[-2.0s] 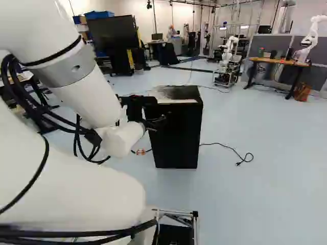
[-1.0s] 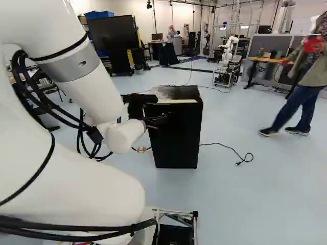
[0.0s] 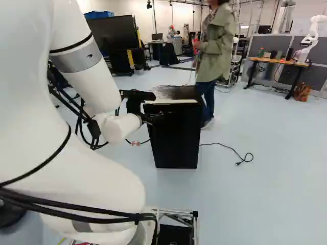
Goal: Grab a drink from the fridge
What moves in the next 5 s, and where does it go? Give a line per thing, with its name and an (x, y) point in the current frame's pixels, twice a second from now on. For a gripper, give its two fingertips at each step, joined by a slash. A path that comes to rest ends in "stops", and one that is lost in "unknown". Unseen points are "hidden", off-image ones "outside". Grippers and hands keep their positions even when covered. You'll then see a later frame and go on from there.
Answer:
black gripper with orange fingertips: (163, 113)/(140, 105) (160, 112)/(138, 105) (159, 112)/(136, 104) (155, 116)/(133, 108) (151, 121)/(129, 113) (146, 120)/(127, 113) (142, 119)/(124, 111) (139, 118)/(122, 108) (138, 115)/(122, 105) (139, 113)/(126, 102) (139, 113)/(128, 102)

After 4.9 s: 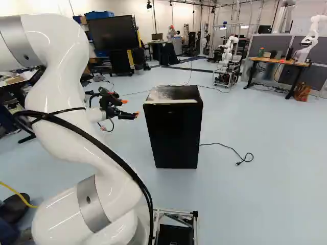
black gripper with orange fingertips: (139, 113)/(127, 102) (142, 115)/(131, 103) (143, 119)/(134, 107) (144, 119)/(135, 107) (145, 118)/(135, 108) (146, 116)/(135, 109) (147, 116)/(136, 108) (149, 116)/(139, 108) (151, 116)/(142, 107) (153, 116)/(143, 107) (155, 117)/(144, 108)

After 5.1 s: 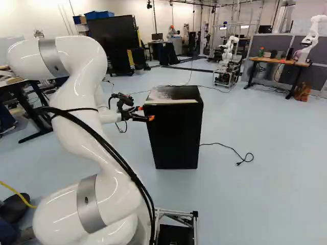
black mini fridge door: (174, 136) (173, 138) (173, 140) (173, 141) (173, 141) (173, 141) (174, 144) (176, 148) (180, 150) (183, 153) (187, 154)
black gripper with orange fingertips: (155, 117)/(144, 108) (154, 119)/(143, 111) (152, 121)/(142, 114) (153, 122)/(142, 115) (156, 123)/(144, 115) (158, 124)/(147, 115) (162, 128)/(151, 119) (163, 134)/(153, 125) (170, 141)/(159, 131) (176, 148)/(165, 137) (181, 155)/(169, 145)

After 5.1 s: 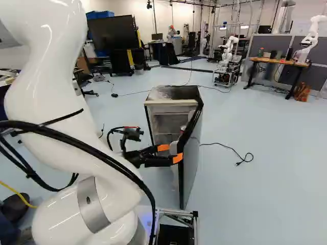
black mini fridge door: (188, 155) (189, 155) (190, 155) (190, 155) (190, 155) (190, 155) (190, 155) (192, 155) (196, 155) stops
red soda can: (183, 133) (185, 134) (187, 134) (187, 134) (187, 134) (187, 134) (187, 134) (190, 135) (193, 136) stops
black gripper with orange fingertips: (182, 156)/(169, 146) (182, 156)/(170, 145) (182, 155)/(170, 144) (182, 153)/(173, 138) (182, 151)/(178, 135) (185, 150)/(183, 133) (188, 149)/(189, 131) (194, 149)/(196, 130) (200, 149)/(205, 130) (201, 149)/(206, 129) (195, 148)/(199, 130)

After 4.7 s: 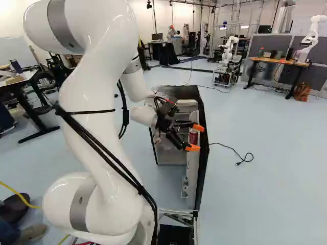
black mini fridge door: (197, 156) (197, 156) (197, 156) (197, 156) (200, 157) (205, 158) (210, 159) (213, 159) stops
red soda can: (194, 137) (194, 137) (194, 137) (194, 137) (195, 137) (199, 138) (202, 138) (205, 138) stops
black gripper with orange fingertips: (200, 149)/(204, 130) (193, 148)/(195, 130) (193, 149)/(196, 131) (195, 149)/(198, 131) (199, 150)/(203, 131) (203, 150)/(208, 132) (208, 150)/(213, 131) (210, 150)/(216, 131) (207, 148)/(211, 131) (201, 142)/(198, 128) (195, 136)/(185, 125)

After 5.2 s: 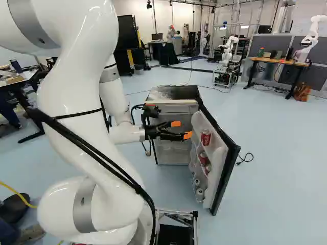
black gripper with orange fingertips: (192, 133)/(180, 124) (184, 129)/(171, 124) (176, 126)/(161, 124) (170, 126)/(153, 126) (168, 126)/(151, 128) (169, 127)/(153, 128) (174, 128)/(159, 128) (180, 130)/(166, 127) (185, 131)/(172, 127) (191, 133)/(180, 127) (193, 135)/(182, 127)

